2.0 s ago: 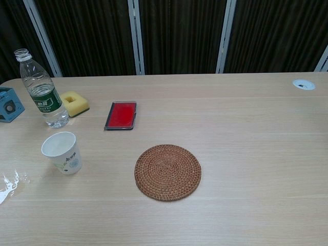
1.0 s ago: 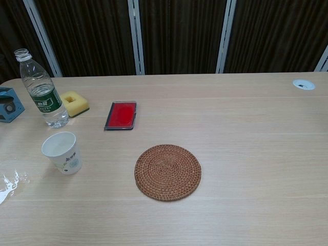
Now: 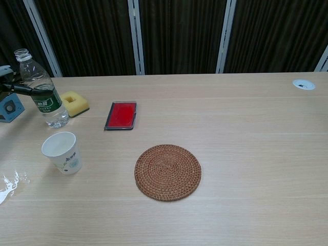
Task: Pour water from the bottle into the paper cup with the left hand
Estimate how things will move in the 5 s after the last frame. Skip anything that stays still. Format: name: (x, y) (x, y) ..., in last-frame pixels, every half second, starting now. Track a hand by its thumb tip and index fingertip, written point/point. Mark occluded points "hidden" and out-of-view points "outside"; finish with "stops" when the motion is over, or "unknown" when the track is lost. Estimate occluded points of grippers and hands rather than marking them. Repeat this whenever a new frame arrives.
clear plastic water bottle with green label: (44, 92) (46, 92) (46, 92) (37, 86) (24, 90) (14, 97) (17, 106) (24, 114) (21, 112) stops
left robot hand: (53, 92)/(37, 71) (59, 93)/(50, 77) (58, 86)/(53, 76) (52, 83)/(50, 75) (42, 94)/(43, 84) (29, 110)/(37, 93) (27, 126)/(43, 98) (37, 135)/(55, 108) (31, 133)/(52, 110) (30, 133)/(51, 111) (29, 132)/(51, 111)

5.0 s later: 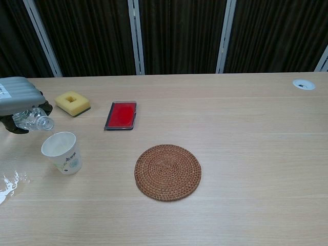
clear plastic water bottle with green label: (20, 112) (20, 111) (20, 112) (22, 112) (26, 106) (40, 90) (61, 86) (63, 92) (61, 96) (58, 101) (55, 104)
left robot hand: (29, 132)/(51, 111) (28, 131)/(51, 110) (29, 131)/(52, 111) (31, 131)/(53, 109) (40, 123)/(53, 101) (57, 94)/(58, 84) (76, 81)/(74, 74) (77, 88)/(76, 80) (75, 95)/(78, 89) (71, 98)/(69, 71) (65, 106)/(66, 71)

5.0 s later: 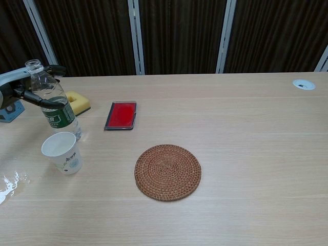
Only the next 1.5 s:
left robot hand: (65, 106)/(66, 71) (35, 105)/(44, 60) outside outside

